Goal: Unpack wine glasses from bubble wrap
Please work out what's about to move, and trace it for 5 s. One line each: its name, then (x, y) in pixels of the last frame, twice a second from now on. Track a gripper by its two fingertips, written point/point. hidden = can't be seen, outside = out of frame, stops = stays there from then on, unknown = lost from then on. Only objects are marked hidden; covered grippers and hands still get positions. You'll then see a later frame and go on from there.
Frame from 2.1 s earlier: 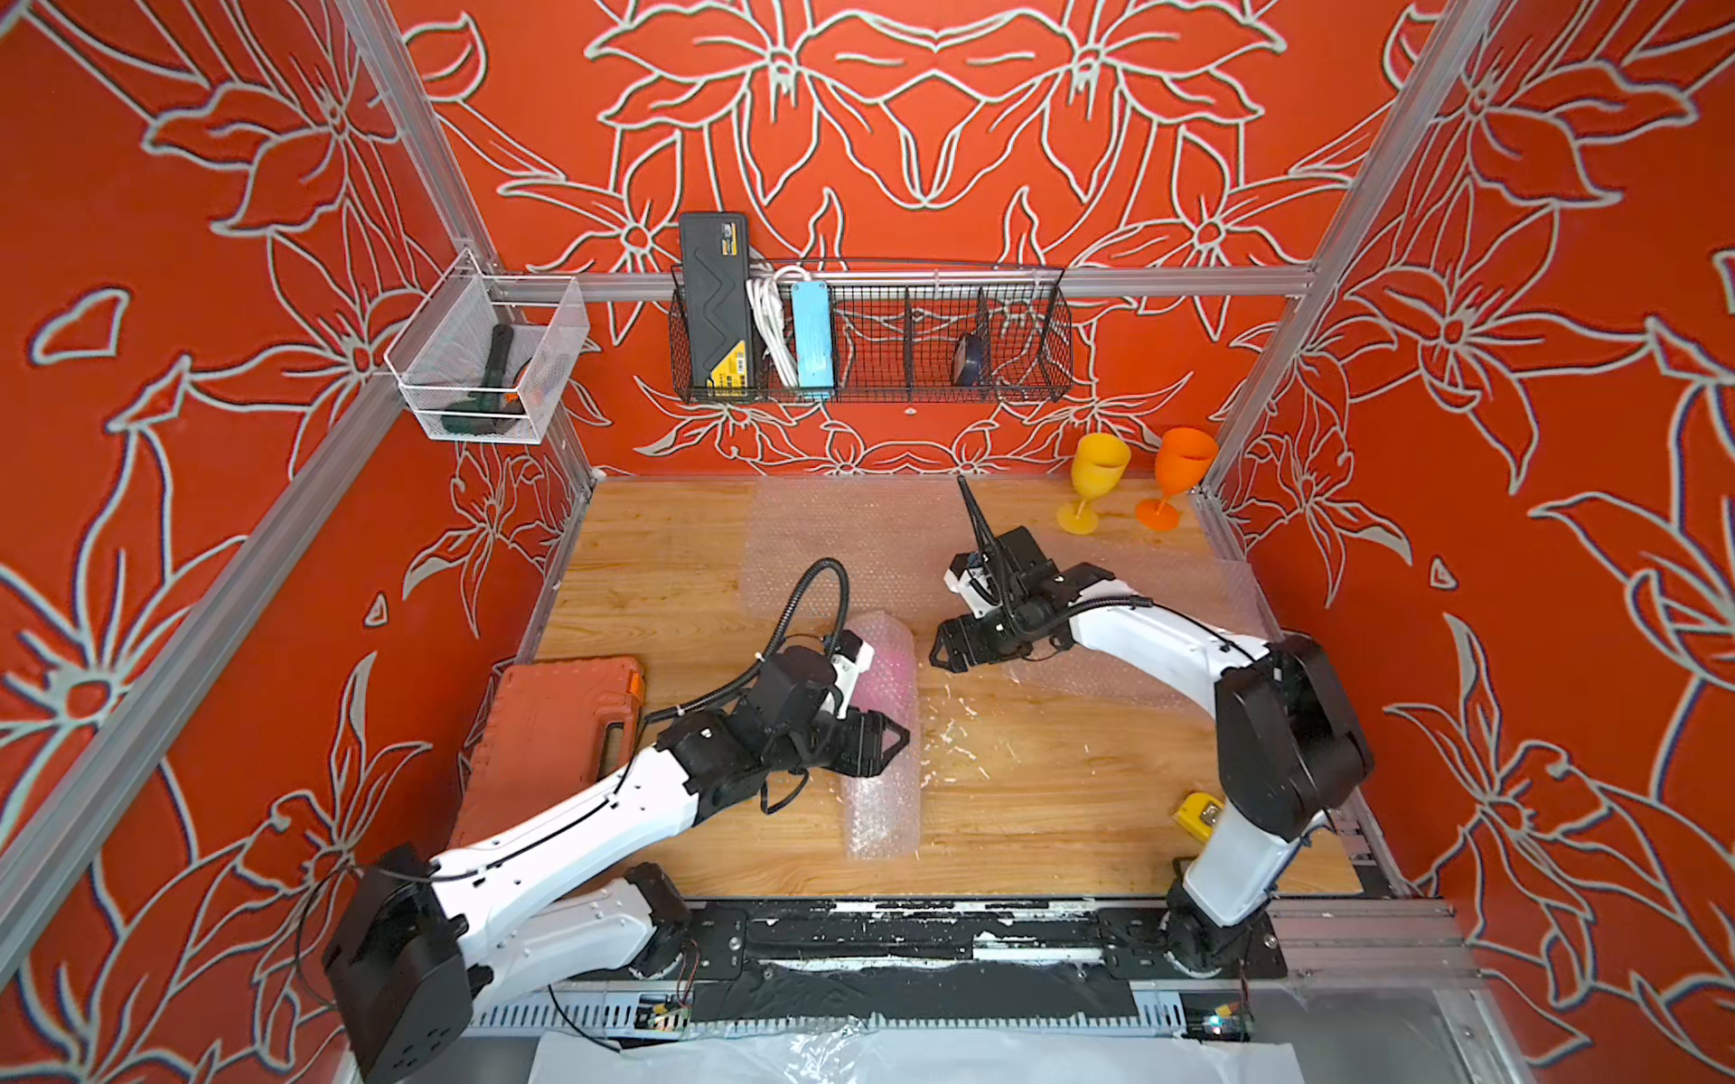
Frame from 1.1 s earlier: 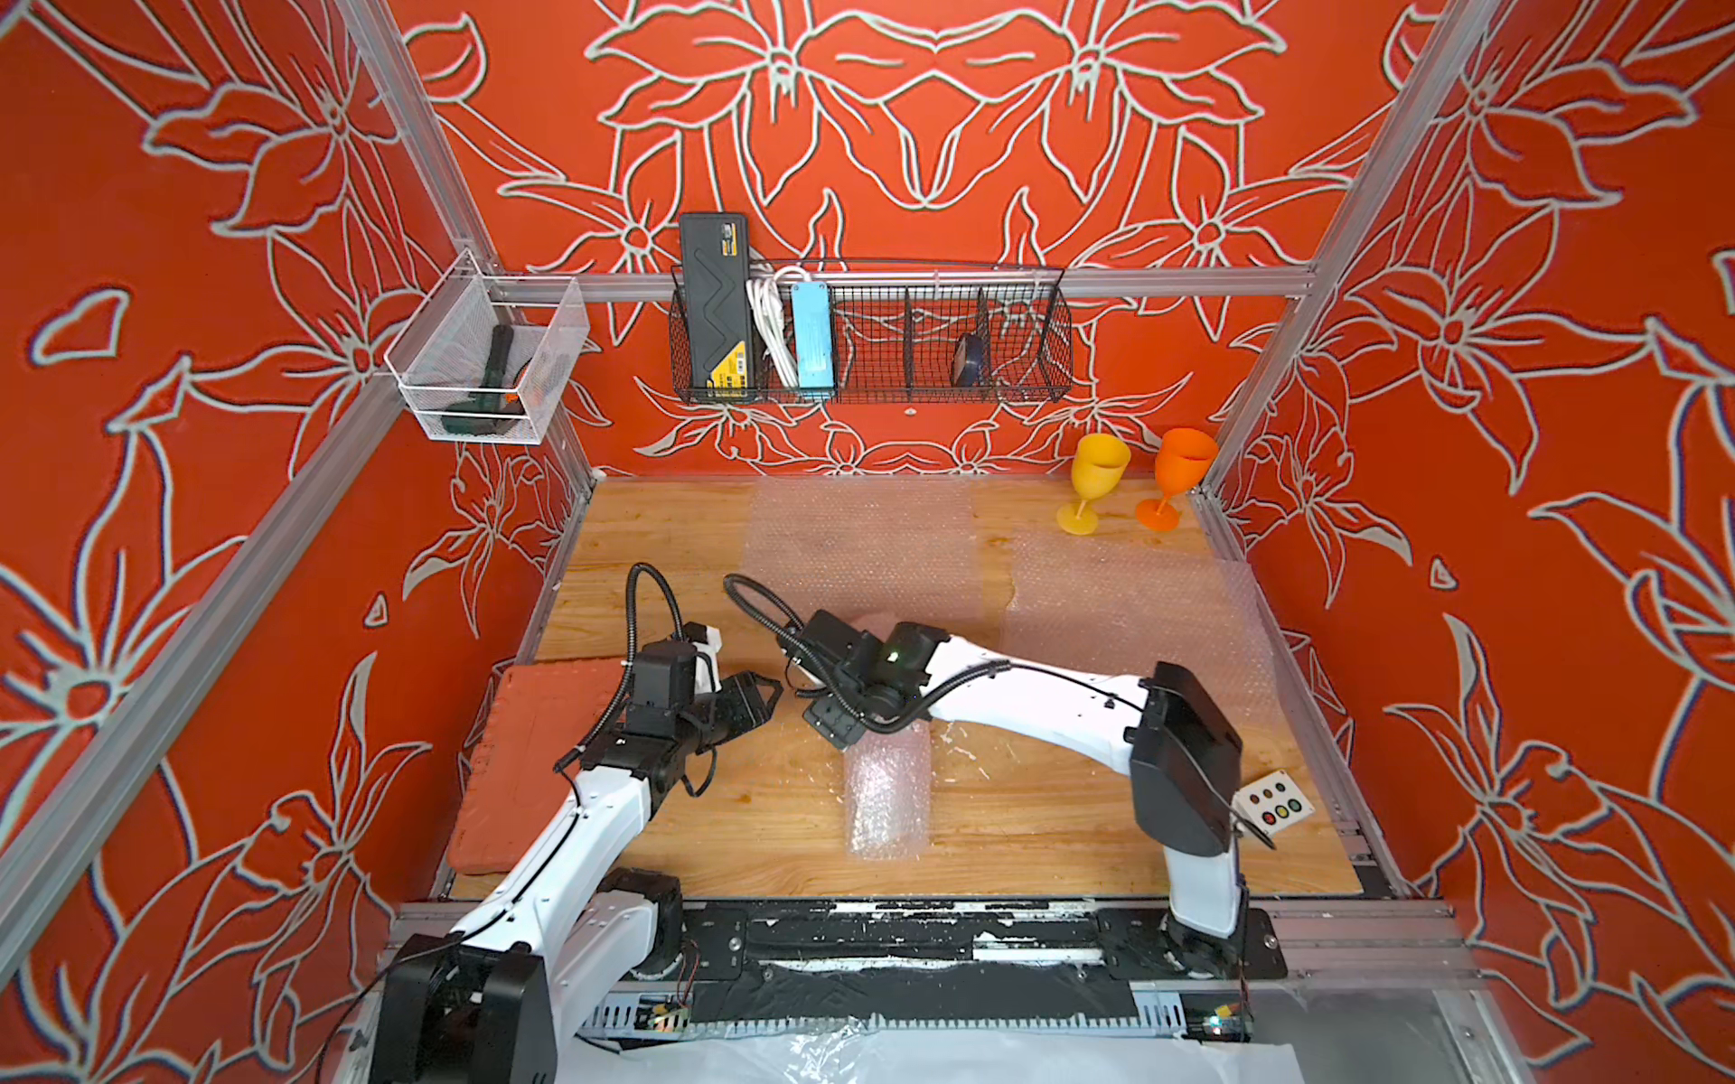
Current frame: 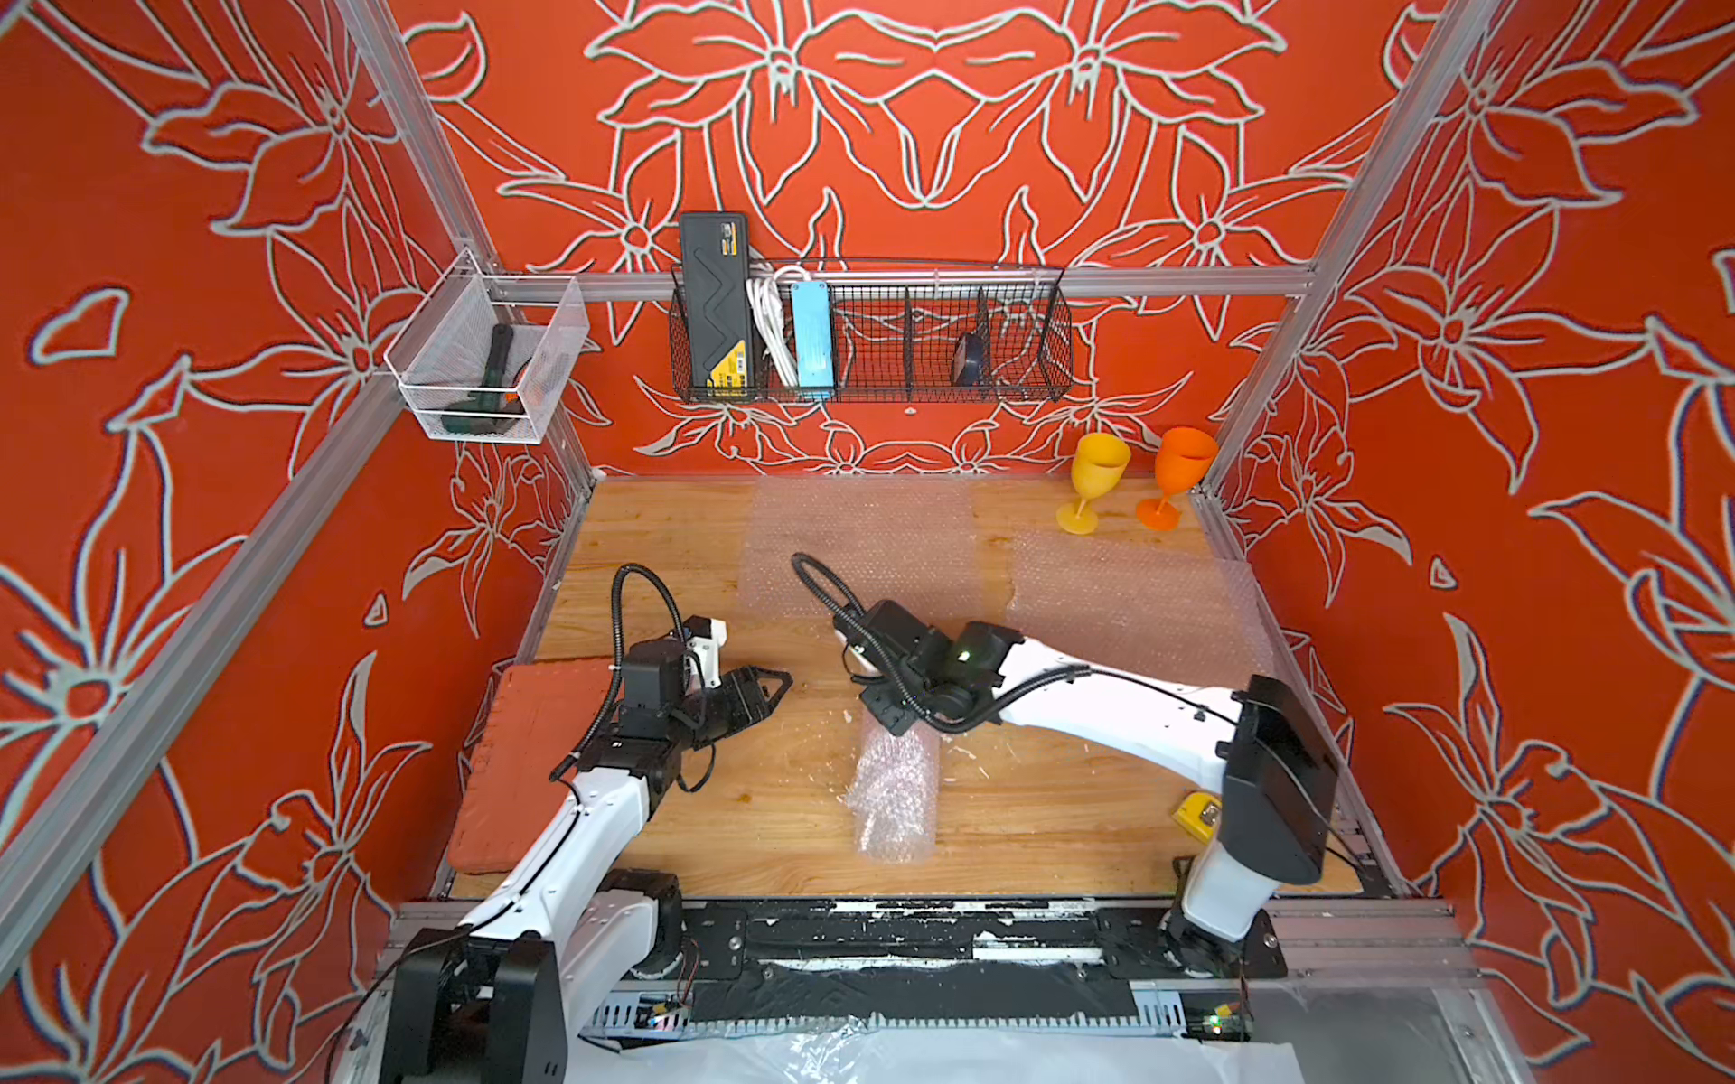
pink wine glass: (897, 707) (914, 705) (925, 703) (932, 702) (932, 703) (918, 704) (894, 702) stops
clear bubble wrap sheet: (897, 734) (922, 726) (931, 726) (938, 726) (937, 726) (923, 722) (906, 717) (914, 724) (915, 726) (909, 732) (891, 738)
left gripper: (792, 675)/(786, 688) (867, 715)/(865, 726) (902, 710)/(900, 720) (915, 711)/(912, 722) (909, 713)/(906, 723) (887, 705)/(882, 715) (848, 705)/(845, 715) (855, 687)/(850, 701) (902, 680)/(897, 695) (892, 681)/(886, 695) (819, 656)/(813, 670)
right gripper: (865, 696)/(878, 718) (924, 680)/(933, 702) (942, 680)/(950, 698) (953, 680)/(959, 695) (961, 680)/(966, 693) (975, 681)/(977, 692) stops

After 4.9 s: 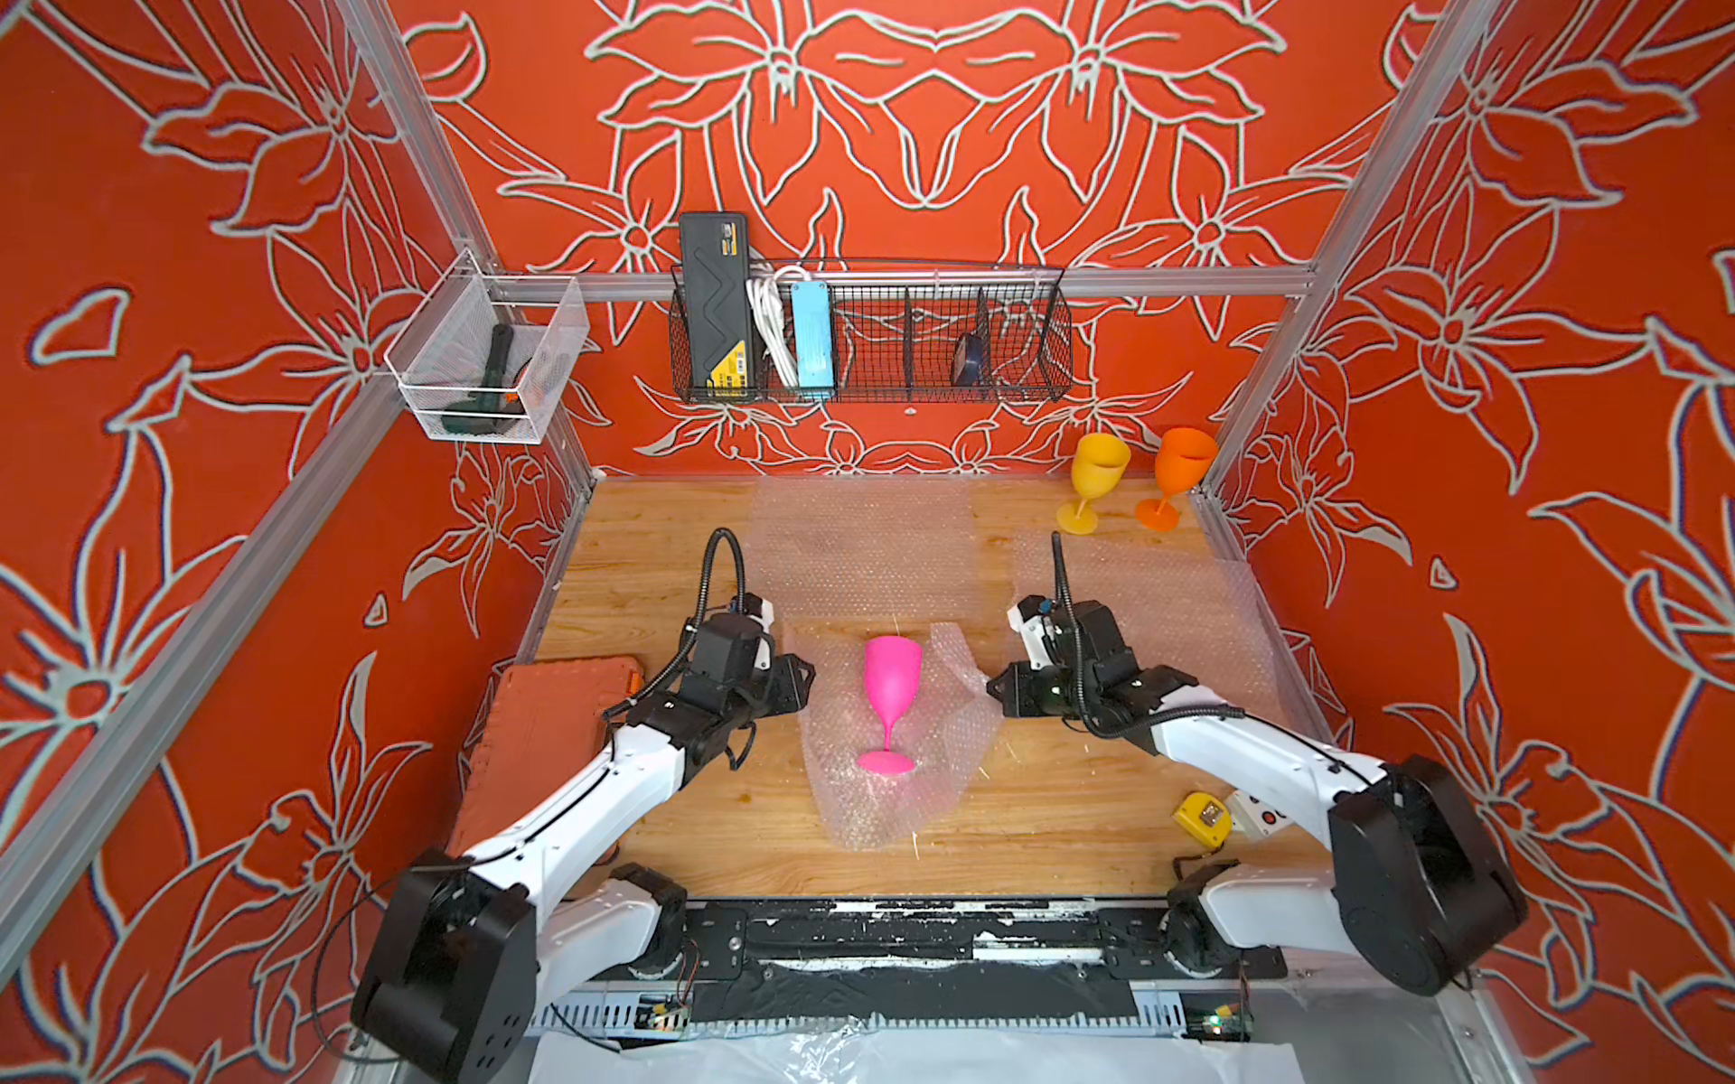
pink wine glass: (889, 702) (895, 702) (895, 702) (895, 702) (892, 702) (859, 699) (865, 699) (865, 699) (842, 692) stops
left gripper: (816, 667)/(811, 680) (830, 630)/(822, 646) (834, 665)/(828, 681) (831, 692)/(825, 706) (819, 705)/(813, 719) (773, 688)/(770, 705) (773, 672)/(767, 694) (789, 691)/(781, 710) (798, 707)/(792, 724) stops
right gripper: (987, 683)/(989, 694) (984, 689)/(990, 703) (1000, 679)/(1005, 693) (984, 675)/(989, 689) (983, 681)/(988, 693) (987, 683)/(992, 696) (998, 669)/(1003, 683) (884, 694)/(889, 707) (848, 701)/(853, 714) (823, 700)/(828, 715) (822, 687)/(829, 706)

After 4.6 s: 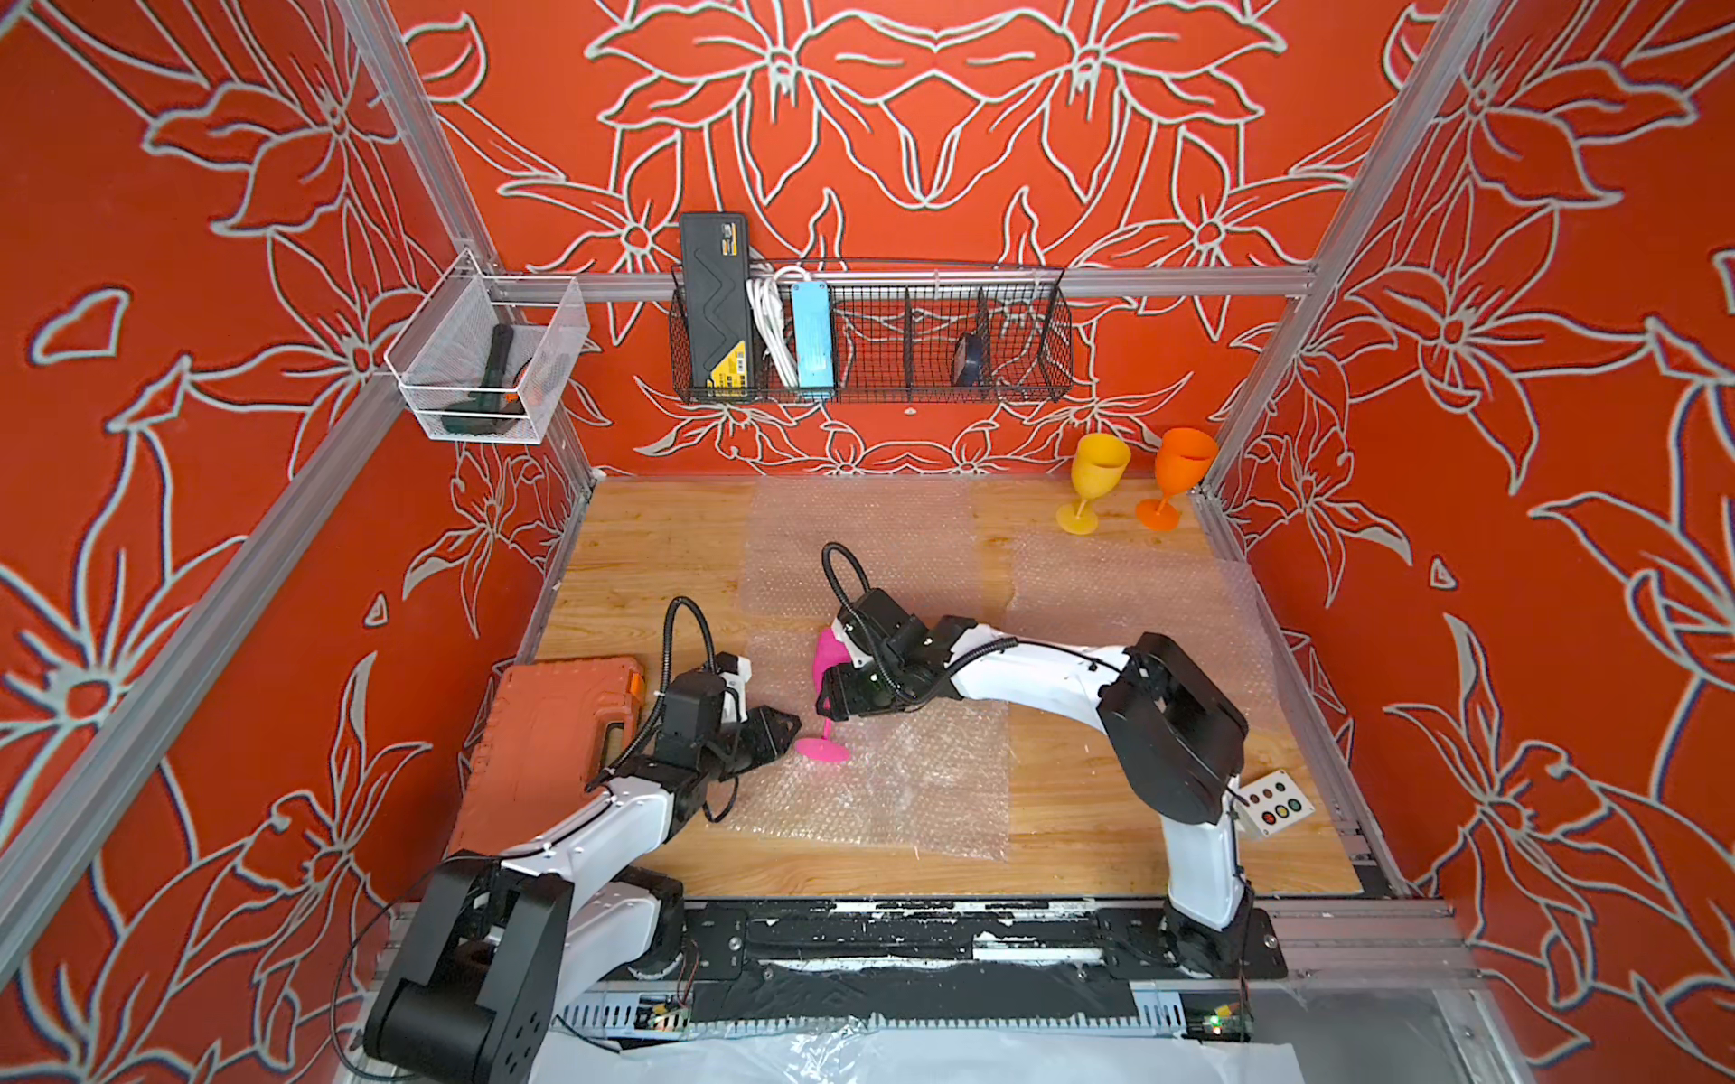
pink wine glass: (830, 691) (831, 690) (833, 688) (836, 688) (858, 669) (907, 620) (957, 572) (1009, 520) (1022, 482) (1027, 468) (1022, 466)
left gripper: (800, 718)/(794, 732) (800, 721)/(794, 733) (800, 723)/(795, 734) (803, 722)/(798, 734) (805, 719)/(800, 733) (805, 715)/(800, 728) (805, 710)/(800, 724) (827, 684)/(820, 699) stops
right gripper: (819, 699)/(824, 715) (823, 684)/(830, 703) (825, 669)/(833, 691) (814, 654)/(822, 676) (830, 626)/(838, 650) (884, 579)/(892, 607) (938, 531)/(946, 564) (987, 500)/(993, 533) (998, 474)/(1008, 502) (1007, 462)/(1023, 489) (1000, 464)/(1019, 491)

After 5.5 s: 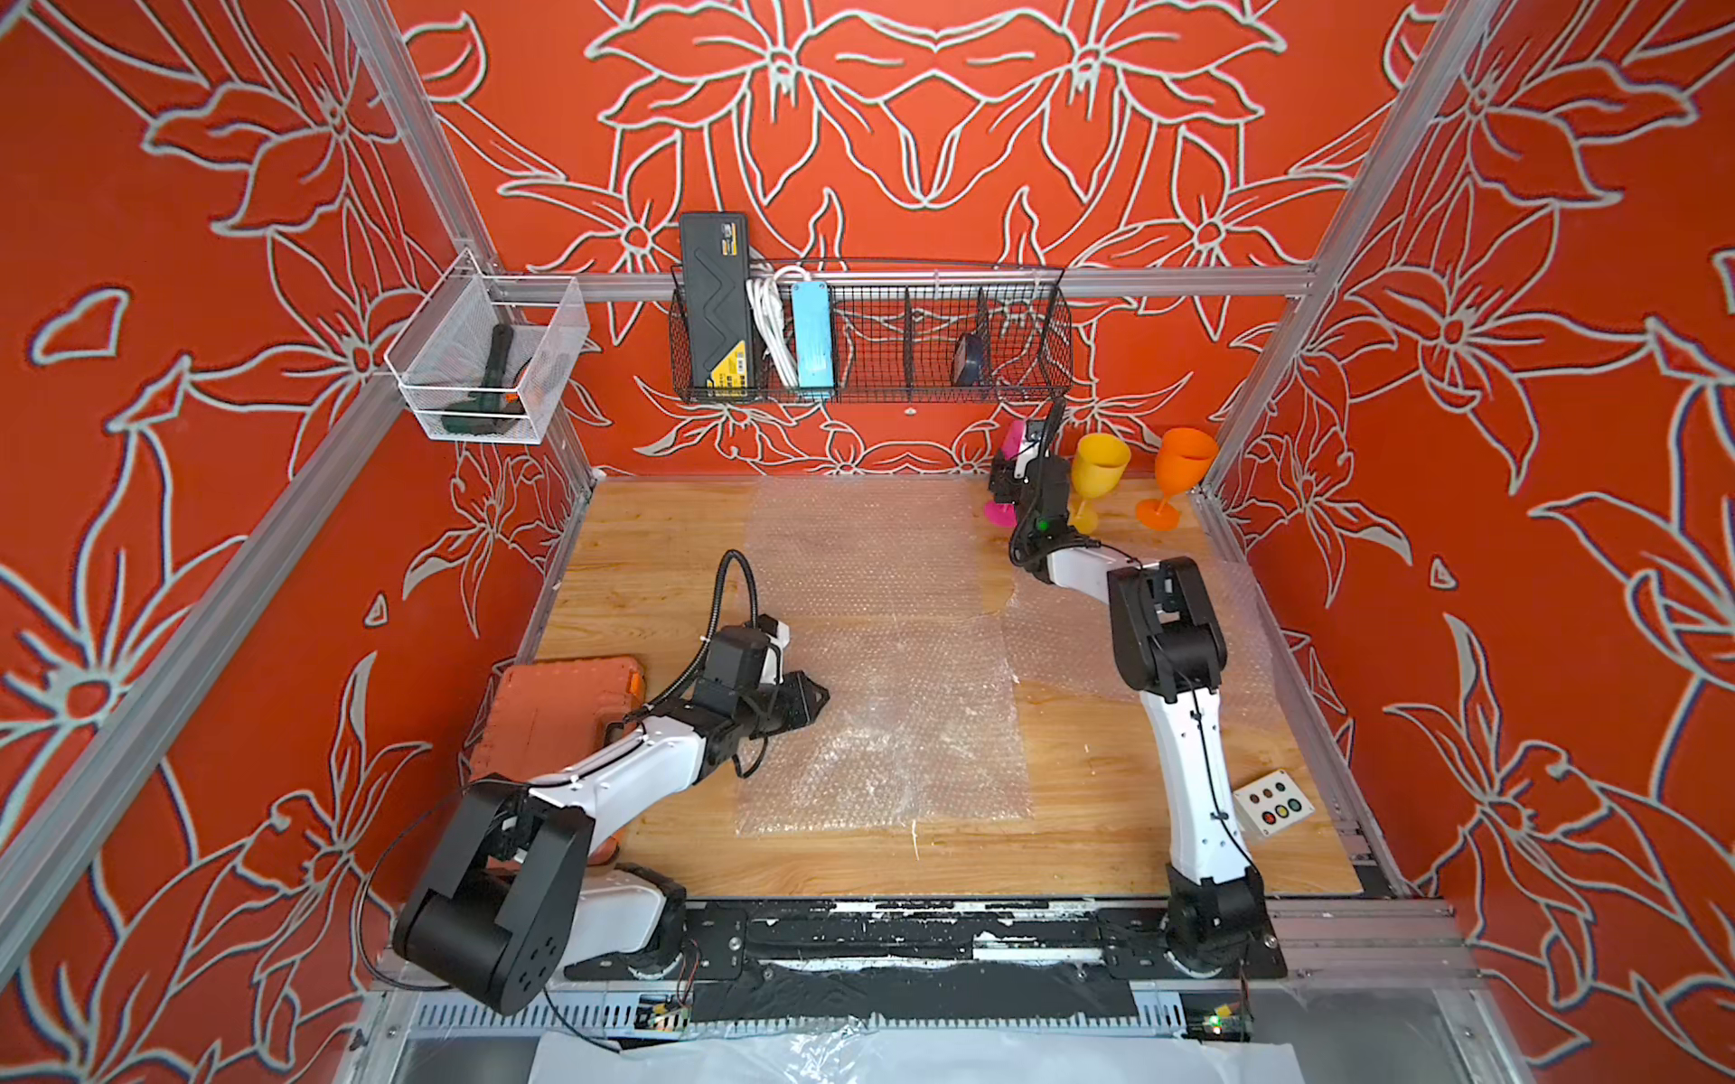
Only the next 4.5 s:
left gripper: (830, 691)/(824, 705) (827, 691)/(821, 705) (824, 687)/(818, 700) (811, 664)/(804, 681) (790, 628)/(782, 652) (749, 604)/(758, 639) (692, 627)/(721, 672) (705, 642)/(728, 698) (739, 640)/(747, 701) (748, 640)/(753, 702)
right gripper: (992, 469)/(1011, 496) (984, 472)/(1011, 499) (989, 481)/(1010, 509) (1010, 497)/(1027, 530) (1039, 529)/(1050, 569) (1088, 598)/(1101, 639) (1102, 621)/(1116, 662) (1101, 636)/(1109, 676) stops

